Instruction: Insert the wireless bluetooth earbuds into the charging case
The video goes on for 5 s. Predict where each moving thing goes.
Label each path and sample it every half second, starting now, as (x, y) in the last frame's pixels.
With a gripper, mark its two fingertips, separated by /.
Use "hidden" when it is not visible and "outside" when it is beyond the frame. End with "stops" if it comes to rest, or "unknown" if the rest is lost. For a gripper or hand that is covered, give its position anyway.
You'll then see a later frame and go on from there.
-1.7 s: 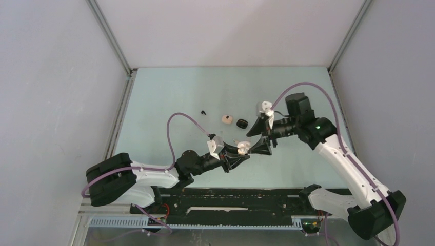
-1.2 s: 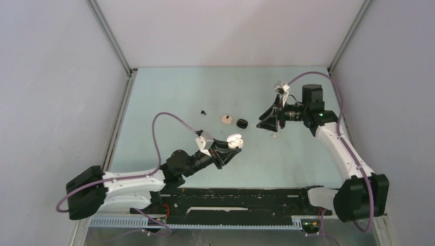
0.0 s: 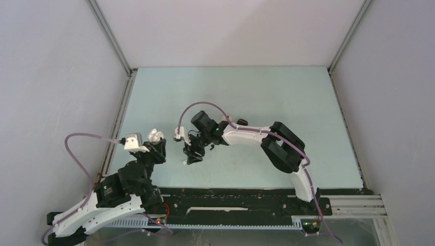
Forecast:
white charging case: (155, 136) (153, 136) (151, 137) (149, 137) (149, 137) (150, 137) (150, 137) (149, 137) (148, 137) (165, 135) (189, 135)
robot's left gripper: (161, 139)/(164, 139) (157, 140)/(160, 140) (154, 140)/(158, 140) (154, 140)/(157, 140) (154, 140)/(157, 140) (155, 139)/(158, 139) (155, 139)/(158, 139) (154, 140)/(158, 139) (154, 140)/(158, 139) (167, 139)/(171, 139) (187, 137)/(191, 138)
robot's right gripper: (187, 163)/(187, 156) (179, 162)/(179, 154) (183, 167)/(183, 159) (183, 165)/(183, 159) (185, 161)/(185, 155) (189, 162)/(189, 157) (188, 164)/(188, 157) (186, 163)/(186, 158) (184, 163)/(184, 160) (221, 149)/(222, 147) (252, 141)/(255, 140)

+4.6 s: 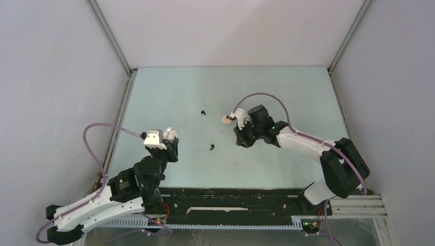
white charging case: (170, 134) (196, 136) (209, 139) (211, 140) (213, 140) (215, 141) (217, 142) (224, 142) (232, 136) (234, 127) (231, 124)
white earbud: hidden hidden (255, 148) (255, 148) (255, 149) (256, 149) (257, 144) (253, 131) (243, 115) (239, 103) (246, 94)
robot's left gripper: (173, 138)/(177, 138) (199, 140)/(202, 141) (212, 143)/(215, 145) (218, 146)/(220, 148) (217, 145)/(220, 147) (217, 145)/(220, 147) (217, 146)/(220, 147) (224, 147)/(227, 149) (238, 141)/(239, 144) (238, 131)/(240, 132) (235, 129)/(238, 131)
robot's right gripper: (237, 144)/(238, 142) (254, 144)/(256, 143) (250, 144)/(257, 142) (252, 139)/(255, 135) (250, 147)/(254, 142) (252, 148)/(255, 144) (254, 146)/(255, 144) (257, 122)/(258, 120) (239, 116)/(239, 113) (235, 104)/(236, 101) (249, 80)/(250, 78)

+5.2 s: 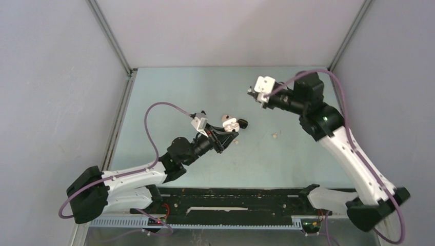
white charging case: (230, 125) (235, 134) (236, 136) (235, 135) (234, 135) (233, 136) stops
white earbud: (250, 89) (248, 122) (246, 123) (242, 129) (240, 132) (239, 132) (238, 133) stops
robot's left gripper: (235, 130)/(237, 132) (239, 138)/(240, 141) (239, 141)/(241, 144) (238, 139)/(240, 143) (237, 139)/(239, 142) stops
robot's right gripper: (249, 91)/(250, 88) (246, 122)/(248, 119) (244, 122)/(246, 119) (241, 130)/(241, 127) (239, 132)/(240, 129) (237, 134)/(238, 131) stops

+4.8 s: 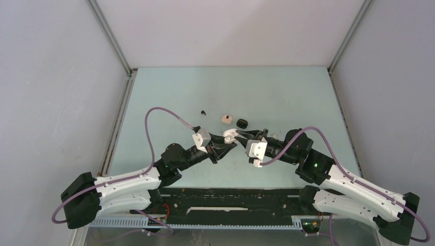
white charging case: (230, 136) (229, 136) (229, 136) (229, 136) (229, 135) (230, 137) (234, 142) (238, 145) (241, 147) (242, 148) (243, 150)
white earbud: (235, 134) (234, 135) (234, 135) (234, 135) (233, 135) (233, 138) (236, 144) (240, 147) (243, 149) (244, 150) (245, 152)
robot's left gripper: (234, 139)/(236, 142) (234, 139)/(236, 142) (233, 139)/(235, 143) (233, 139)/(235, 142) (233, 139)/(234, 142) (233, 138)/(235, 142) (237, 145)/(238, 149) (240, 148)/(241, 152) (243, 151)/(244, 154) (243, 152)/(245, 156) (245, 155)/(246, 159)
robot's right gripper: (235, 135)/(235, 132) (234, 136)/(234, 133) (233, 135)/(234, 132) (233, 138)/(234, 132) (232, 146)/(236, 122) (243, 143)/(247, 118) (265, 143)/(266, 128) (257, 142)/(260, 125) (255, 149)/(255, 129) (251, 151)/(250, 132) (249, 151)/(249, 132)

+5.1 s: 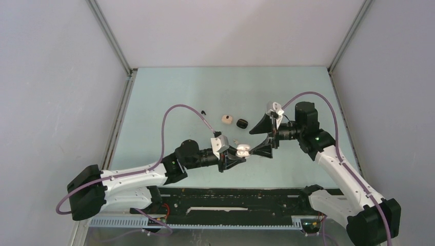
white charging case: (243, 151) (245, 150) (247, 149) (222, 138) (204, 145) hidden hidden (198, 150) (198, 150) hidden hidden
robot's left gripper: (245, 155)/(246, 159) (245, 156)/(246, 160) (247, 151)/(249, 155) (222, 143)/(225, 144) (203, 150)/(206, 150) (202, 154)/(205, 154) (192, 153)/(199, 153) (191, 151)/(198, 151) (198, 155)/(206, 156) (204, 154)/(211, 155) (204, 154)/(212, 155)
robot's right gripper: (249, 151)/(249, 133) (250, 164)/(246, 144) (255, 166)/(251, 145) (255, 151)/(259, 133) (254, 151)/(259, 133) (254, 152)/(258, 134) (252, 151)/(257, 135) (245, 136)/(251, 125) (241, 129)/(248, 119) (240, 130)/(244, 121) (239, 132)/(243, 123)

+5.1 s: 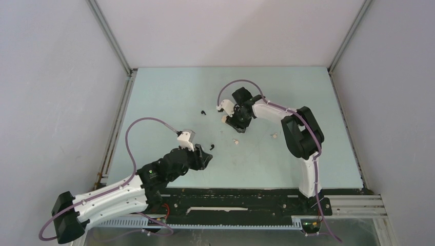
black charging case: hidden hidden (238, 147) (239, 149) (239, 152) (238, 154) (236, 159) (235, 165) (238, 167) stops
robot's left gripper: (204, 154)/(211, 155) (205, 153)/(213, 155) (223, 153)/(231, 155) (235, 155)/(241, 156) (235, 150)/(239, 151) (239, 153)/(241, 153) (234, 158)/(235, 159) (234, 168)/(235, 171) (236, 169)/(237, 172) (239, 168)/(240, 171) (241, 167)/(242, 172)
robot's right gripper: (239, 131)/(243, 123) (241, 134)/(244, 127) (240, 149)/(240, 140) (241, 152)/(240, 142) (242, 155)/(241, 145) (242, 156)/(241, 146) (250, 156)/(249, 138) (249, 162)/(247, 151) (244, 170)/(242, 162) (243, 169)/(242, 166) (243, 170)/(242, 166)

